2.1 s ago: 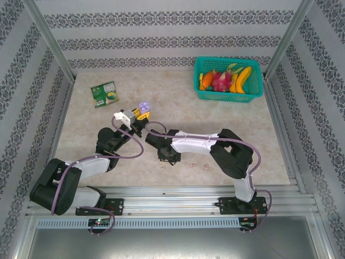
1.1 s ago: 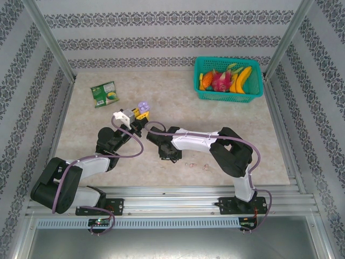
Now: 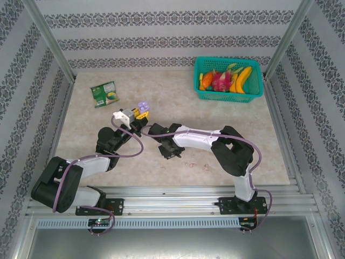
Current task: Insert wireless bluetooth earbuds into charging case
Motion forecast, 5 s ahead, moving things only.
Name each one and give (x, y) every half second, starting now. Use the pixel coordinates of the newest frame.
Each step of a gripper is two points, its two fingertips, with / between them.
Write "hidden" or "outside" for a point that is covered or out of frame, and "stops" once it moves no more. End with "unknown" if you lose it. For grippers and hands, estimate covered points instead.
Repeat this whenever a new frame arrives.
purple charging case: (143, 107) (143, 107) (143, 107) (143, 107) (144, 108) (144, 107) (146, 108) (152, 109) (164, 106) (169, 103) (169, 103)
robot's left gripper: (145, 109)/(148, 111) (145, 109)/(148, 111) (146, 109)/(148, 111) (146, 109)/(148, 111) (146, 110)/(149, 112) (146, 110)/(149, 112) (146, 110)/(149, 112) (153, 113)/(155, 116) (167, 108)/(169, 111) (171, 104)/(172, 108) (172, 106)/(174, 109)
robot's right gripper: (169, 153)/(173, 151) (169, 154)/(176, 152) (170, 153)/(176, 153) (171, 150)/(177, 150) (172, 150)/(176, 150) (173, 148)/(177, 148) (180, 136)/(184, 136) (186, 105)/(190, 105) (181, 91)/(184, 91) (178, 95)/(181, 94) (174, 96)/(177, 95)

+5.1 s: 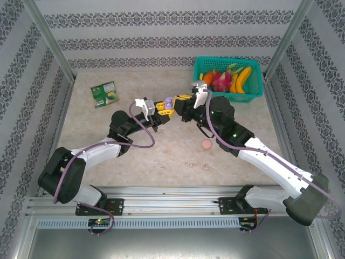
purple charging case: (169, 103) (169, 103) (169, 103) (170, 102) (170, 102) (170, 104) (171, 105) (173, 109) (174, 108) hidden hidden
robot's left gripper: (172, 106)/(174, 109) (172, 105)/(174, 109) (172, 105)/(174, 108) (172, 105)/(174, 108) (172, 105)/(174, 108) (172, 107)/(174, 111) (172, 108)/(174, 111) (174, 110)/(175, 113) (173, 110)/(176, 110) (168, 114)/(171, 113) (162, 114)/(168, 111)
robot's right gripper: (174, 96)/(177, 95) (174, 98)/(176, 97) (172, 99)/(175, 98) (171, 100)/(176, 98) (174, 99)/(185, 96) (182, 73)/(192, 75) (165, 95)/(171, 95) (185, 100)/(194, 102) (197, 121)/(207, 124) (201, 127)/(211, 130) (203, 130)/(215, 135)

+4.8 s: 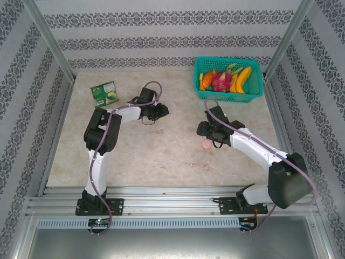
pink charging case: (206, 144) (206, 144) (206, 144) (206, 144) (206, 144) (206, 144) (191, 135) (178, 127) (171, 125) stops
robot's left gripper: (164, 114)/(168, 112) (153, 114)/(165, 108) (137, 106)/(151, 99) (132, 117)/(146, 108) (129, 117)/(142, 107) (129, 120)/(142, 108) (134, 128)/(146, 119) (151, 132)/(162, 129) (159, 128)/(167, 127) (162, 124)/(169, 123) (164, 123)/(170, 122)
robot's right gripper: (202, 128)/(213, 132) (204, 132)/(218, 139) (203, 134)/(216, 141) (201, 137)/(214, 145) (201, 139)/(212, 146) (201, 140)/(209, 144) (188, 131)/(195, 136) (175, 121)/(180, 128) (168, 117)/(172, 124) stops

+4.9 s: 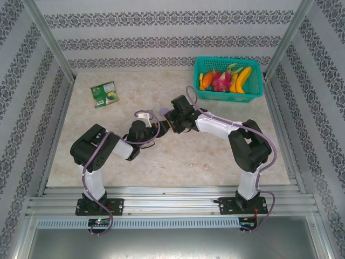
pink charging case: (169, 125) (169, 125) (168, 122) (167, 118) (168, 118) (169, 119) (169, 117) (169, 114) stops
robot's left gripper: (164, 123)/(170, 122) (167, 122)/(170, 121) (168, 122)/(170, 121) (164, 117)/(165, 117) (169, 117)/(170, 118) (169, 119)/(170, 119) (169, 117)/(170, 117) (167, 113)/(168, 114) (168, 111)/(169, 111) (170, 113)/(171, 113) (171, 113)/(172, 114)
robot's right gripper: (167, 116)/(171, 124) (166, 115)/(170, 123) (166, 111)/(172, 123) (186, 116)/(196, 123) (177, 116)/(186, 117) (172, 114)/(181, 115) (180, 119)/(187, 122) (179, 118)/(184, 122) (176, 114)/(180, 117) (175, 110)/(178, 113) (175, 110)/(177, 112)

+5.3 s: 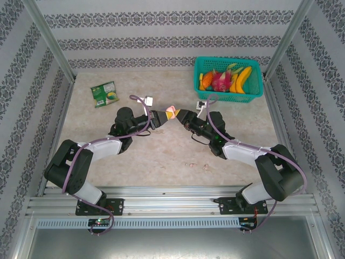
pink charging case: (171, 112) (170, 111) (170, 110) (171, 109) (173, 106) (177, 101) (176, 104) (173, 108) (171, 113) stops
robot's left gripper: (171, 113)/(172, 113) (171, 112)/(172, 113) (170, 111)/(171, 112) (170, 110)/(171, 111) (168, 109)/(172, 111) (156, 100)/(166, 105) (161, 100)/(169, 106) (165, 114)/(170, 116) (167, 116)/(169, 118) (168, 118)/(170, 119) (170, 118)/(172, 119)
robot's right gripper: (176, 110)/(178, 113) (176, 111)/(178, 113) (174, 109)/(175, 110) (175, 109)/(175, 110) (177, 108)/(177, 108) (182, 102)/(182, 102) (186, 104)/(187, 104) (182, 109)/(182, 109) (177, 110)/(177, 110) stops

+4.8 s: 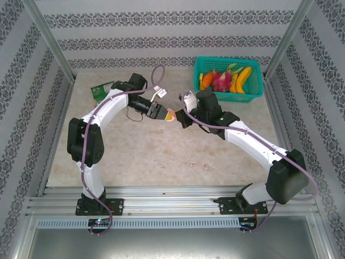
pink charging case: (170, 115) (170, 115) (171, 115) (170, 117) (165, 117) (160, 117) (154, 107) (150, 101) stops
robot's left gripper: (170, 118)/(171, 119) (170, 119)/(172, 119) (170, 119)/(171, 119) (171, 119)/(171, 120) (164, 119)/(165, 120) (161, 118)/(163, 120) (153, 107)/(156, 108) stops
robot's right gripper: (175, 111)/(176, 111) (176, 111)/(176, 111) (176, 111)/(176, 111) (178, 109)/(182, 108) (193, 113)/(204, 113) (187, 147)/(198, 148) (179, 166)/(191, 165) (180, 168)/(192, 168) (178, 160)/(189, 160) (175, 149)/(186, 149) (183, 154)/(193, 153)

